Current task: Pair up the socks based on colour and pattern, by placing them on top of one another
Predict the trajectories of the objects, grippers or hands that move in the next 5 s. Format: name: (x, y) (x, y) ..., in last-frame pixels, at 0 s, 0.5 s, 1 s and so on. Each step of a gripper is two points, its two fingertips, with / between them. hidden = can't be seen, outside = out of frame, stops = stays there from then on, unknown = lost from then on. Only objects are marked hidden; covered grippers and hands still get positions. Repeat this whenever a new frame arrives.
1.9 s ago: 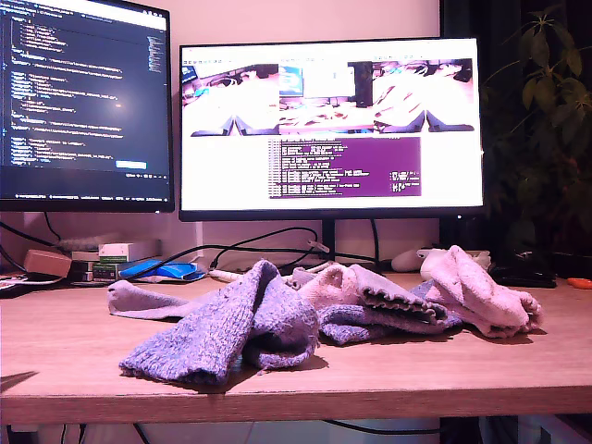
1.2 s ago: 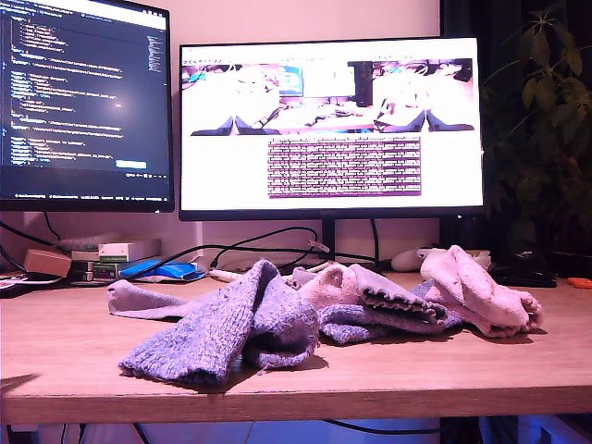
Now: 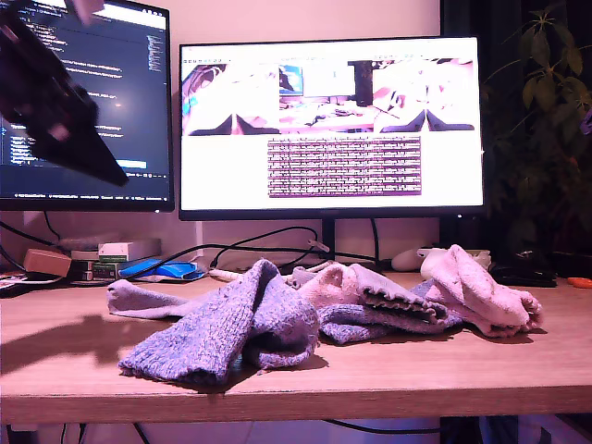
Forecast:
lilac frilled sock: (174, 304) (174, 304) (174, 304) (172, 305) (136, 313) (168, 251) (183, 220) (111, 245) (91, 297) (83, 318) (83, 318)
left gripper: (122, 186)/(128, 179) (134, 235)/(141, 229) (120, 302)/(129, 296) (111, 306)/(118, 301) (71, 304)/(79, 301) (130, 225)/(138, 221) (142, 165)/(148, 161) (63, 180)/(69, 179) (71, 182)/(96, 174) (72, 181)/(96, 175) (86, 167)/(97, 164)

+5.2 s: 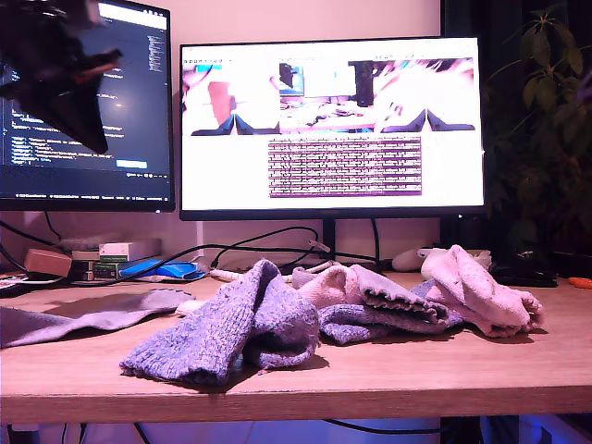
lilac frilled sock: (83, 318) (83, 318) (83, 319) (98, 330) (123, 335) (134, 337) (139, 338) (139, 338) (139, 338) (141, 337) (144, 336)
purple knitted sock: (231, 331) (231, 331) (231, 331) (231, 331) (235, 331) (239, 332) (250, 326) (334, 268) (419, 210) (475, 220) (520, 260)
left gripper: (101, 154)/(107, 151) (81, 266)/(88, 263) (79, 314)/(87, 309) (116, 326)/(124, 322) (138, 328)/(145, 325) (145, 330)/(151, 326) (148, 330)/(154, 327) stops
right gripper: outside (565, 108)/(569, 113) (557, 117)/(560, 121) (548, 117)/(551, 122) (455, 155)/(466, 165) (348, 200)/(368, 217) (292, 258)/(320, 274) (365, 203)/(385, 214) (438, 149)/(450, 153) (423, 148)/(436, 152) (370, 170)/(390, 175)

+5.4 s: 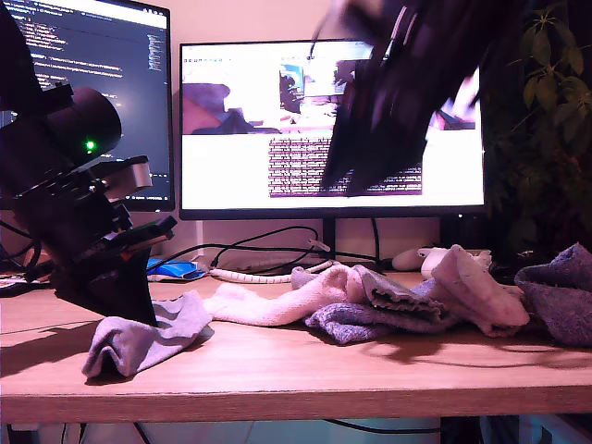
lilac frilled sock: (147, 336) (147, 336) (147, 336) (147, 336) (148, 337) (149, 337) (152, 336) (166, 334) (162, 336) (157, 338) (154, 339)
pink sock: (289, 298) (288, 300) (286, 293) (288, 256) (348, 223) (501, 149) (506, 160) (511, 162) (523, 221) (533, 294) (536, 324)
lilac frilled sock: (375, 293) (375, 293) (374, 293) (372, 294) (367, 302) stops
left gripper: (152, 328)/(158, 325) (152, 328)/(158, 325) (152, 328)/(158, 325) (152, 328)/(158, 325) (156, 327)/(162, 323) (169, 320)/(175, 316) (161, 322)/(169, 318) (178, 325)/(185, 320) (192, 292)/(205, 286) (211, 251)/(230, 244) (262, 220)/(282, 206)
right gripper: (322, 190)/(348, 196) (310, 253)/(325, 258) (296, 287)/(303, 291) (293, 216)/(300, 219) (364, 166)/(371, 167) (488, 94)/(496, 95) (508, 98)/(515, 100) (512, 100)/(518, 102) (473, 108)/(486, 110) (425, 117)/(447, 121) (426, 124)/(439, 128)

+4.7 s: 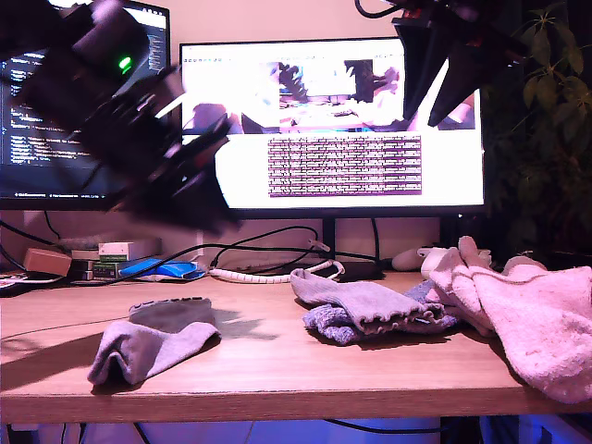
lilac frilled sock: (367, 302) (367, 302) (367, 302) (369, 303) (365, 293) (344, 278) (241, 220) (181, 196) (177, 241) (178, 299) (170, 303)
left gripper: (218, 235)/(240, 227) (272, 247)/(299, 231) (283, 270)/(313, 255) (296, 280)/(309, 273) (295, 239)/(302, 234) (283, 188)/(289, 184) (250, 109)/(257, 105) (213, 81)/(220, 77) (186, 133)/(193, 130) (171, 217)/(177, 213) (164, 254)/(171, 250)
right gripper: (406, 121)/(431, 126) (437, 126)/(446, 128) (444, 127)/(451, 129) (447, 127)/(455, 129) (441, 120)/(448, 122) (457, 122)/(463, 124) (495, 155)/(501, 159) (500, 172)/(505, 176) stops

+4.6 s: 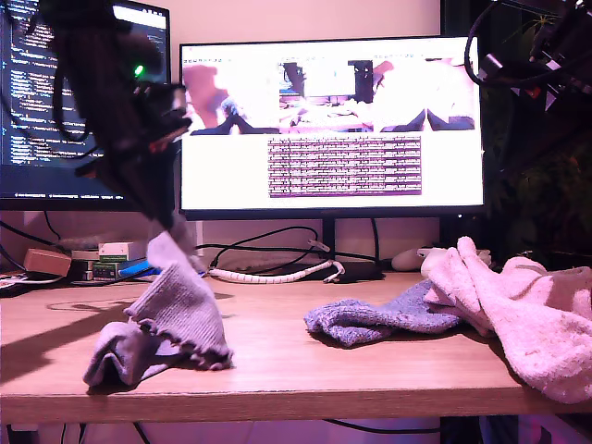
pink sock: (536, 324) (536, 324) (536, 324) (536, 324) (536, 324) (536, 324) (536, 324) (536, 324) (534, 327) (525, 335) (516, 339)
lilac frilled sock: (180, 303) (166, 303) (161, 303) (162, 304) (165, 304) stops
purple knitted sock: (383, 317) (383, 317) (383, 317) (383, 317) (383, 317) (383, 317) (383, 317) (382, 317) (367, 319) (323, 331) (310, 348)
pink sock: (473, 296) (473, 296) (473, 296) (473, 296) (473, 296) (473, 296) (473, 296) (472, 296) (460, 297) (422, 300) (403, 304)
left gripper: (167, 230)/(174, 227) (163, 264)/(170, 259) (155, 275)/(166, 269) (192, 239)/(203, 234) (276, 205)/(284, 201) (332, 226)/(338, 222) (382, 276)/(389, 271) (389, 298)/(396, 294) (355, 312)/(363, 307) (306, 323)/(315, 321) (297, 336)/(307, 333)
right gripper: (500, 172)/(505, 176) (496, 171)/(501, 175) (495, 171)/(500, 175) (501, 161)/(506, 165) (513, 141)/(518, 145) (544, 109)/(549, 113) outside outside outside outside outside

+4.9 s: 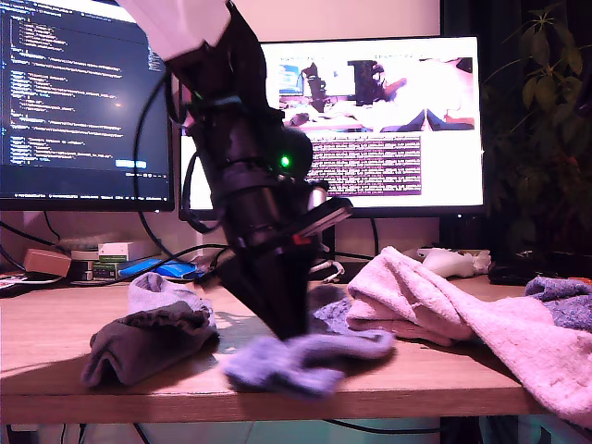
purple knitted sock: (309, 348) (311, 349) (308, 347) (286, 336) (274, 333) stops
pink sock: (403, 304) (403, 304) (402, 304) (394, 302) stops
left gripper: (290, 344)/(301, 341) (314, 317)/(323, 314) (326, 298)/(334, 294) (294, 306)/(303, 303) (287, 294)/(295, 291) (315, 258)/(323, 255) (456, 217)/(463, 211) (492, 200)/(514, 185) (473, 210)/(485, 203) (398, 256)/(406, 252) (359, 198)/(366, 194)
right gripper: outside outside outside (568, 104)/(573, 108) outside outside outside outside outside (546, 222)/(555, 227) (520, 195)/(542, 202)

